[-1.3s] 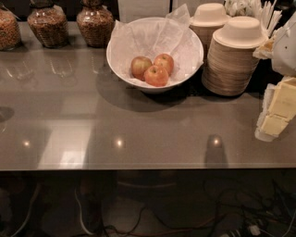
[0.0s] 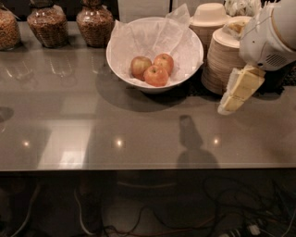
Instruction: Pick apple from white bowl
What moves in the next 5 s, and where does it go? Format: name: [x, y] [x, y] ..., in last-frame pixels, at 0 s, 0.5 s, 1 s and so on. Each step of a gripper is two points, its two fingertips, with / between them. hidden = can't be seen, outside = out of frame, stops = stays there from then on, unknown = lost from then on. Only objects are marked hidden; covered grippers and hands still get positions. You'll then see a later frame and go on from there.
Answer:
robot gripper: [223, 112]/[224, 29] [204, 95]/[199, 17] [190, 80]/[178, 9] [188, 77]/[175, 8] [181, 65]/[170, 6] [176, 60]/[166, 16] [170, 56]/[162, 26] [170, 64]/[160, 36] [171, 72]/[158, 42] [171, 78]/[156, 46] [170, 78]/[154, 49]

